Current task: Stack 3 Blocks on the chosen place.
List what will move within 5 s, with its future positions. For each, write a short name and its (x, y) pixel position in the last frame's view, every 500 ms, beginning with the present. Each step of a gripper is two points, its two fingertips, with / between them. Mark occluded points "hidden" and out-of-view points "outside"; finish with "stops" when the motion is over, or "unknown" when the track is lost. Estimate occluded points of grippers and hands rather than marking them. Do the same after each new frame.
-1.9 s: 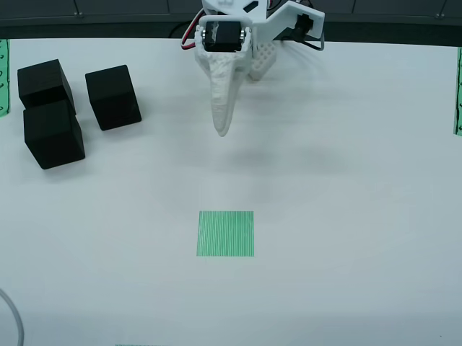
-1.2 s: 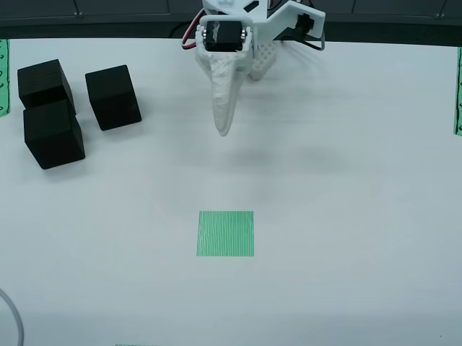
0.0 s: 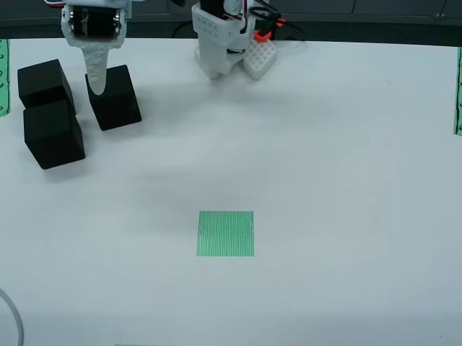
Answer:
black cube: (113, 97) (113, 97) (113, 97) (113, 98) (113, 98) (113, 98) (116, 100) (136, 115) (175, 158) (215, 201) (229, 220)
white robot gripper: (103, 81)/(97, 94) (102, 67)/(101, 84) (115, 74)/(126, 98) (109, 73)/(120, 93) (107, 73)/(118, 93) (108, 79)/(122, 102) (112, 89)/(123, 117) (132, 105)/(143, 134) (173, 146)/(179, 180) (215, 187)/(215, 227) (229, 206)/(227, 248)

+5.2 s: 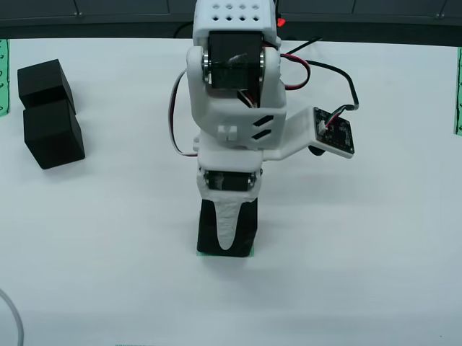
black cube: (53, 134) (53, 134) (53, 134) (53, 134) (53, 134) (53, 134) (53, 134) (53, 134) (53, 134) (62, 127) (114, 121)
white robot gripper: (227, 208)/(225, 249) (227, 207)/(226, 250) (239, 185)/(243, 244) (183, 118)/(225, 150) (94, 87)/(121, 118) (75, 83)/(78, 114) (40, 87)/(38, 117) (45, 101)/(49, 134) (45, 112)/(50, 148) (53, 109)/(58, 140) (106, 100)/(120, 129)

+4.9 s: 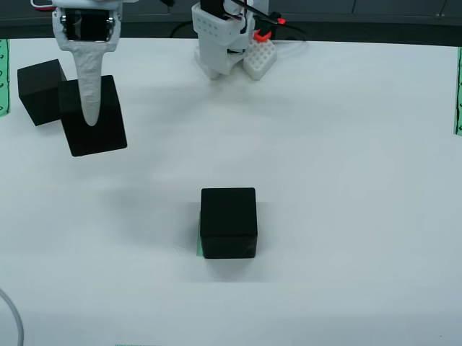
black cube: (92, 116) (204, 140) (206, 171) (211, 190) (218, 192) (225, 193) stops
white robot gripper: (87, 95)/(92, 125) (178, 118)/(235, 143) (178, 158)/(243, 171) (180, 182)/(252, 188) (186, 184)/(262, 189) (192, 186)/(273, 190) (127, 105)/(173, 124) (70, 40)/(81, 70) (51, 49)/(44, 75) (47, 67)/(42, 93) (47, 79)/(47, 104)

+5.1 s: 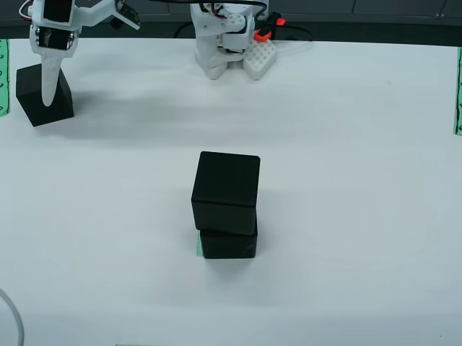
black cube: (225, 193) (225, 193) (225, 193) (225, 193) (226, 193) (230, 195) (240, 198) stops
black cube: (44, 94) (45, 101) (32, 73) (116, 54) (181, 50) (208, 126) (223, 144) (226, 140) (229, 136) (235, 144) (229, 150)
white robot gripper: (48, 81)/(48, 106) (44, 89)/(53, 112) (16, 54)/(56, 82) (88, 23)/(159, 51) (146, 36)/(227, 53) (171, 122)/(250, 131) (184, 146)/(263, 149) (185, 142)/(267, 144) (186, 139)/(271, 140) (193, 148)/(275, 147) (187, 151)/(269, 152)

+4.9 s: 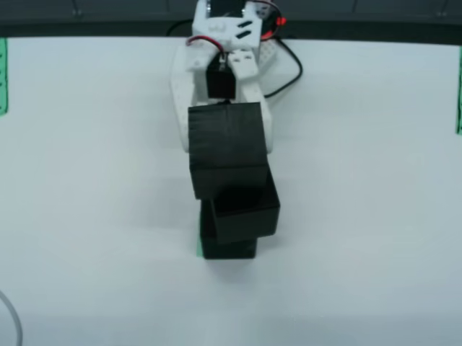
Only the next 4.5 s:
white robot gripper: (186, 151)/(269, 152) (189, 152)/(270, 153) (183, 146)/(271, 148) (182, 116)/(275, 121) (183, 56)/(270, 65) (197, 69)/(242, 66) (211, 83)/(214, 68) (220, 115)/(220, 115) (222, 130)/(221, 134) (222, 133)/(222, 136)

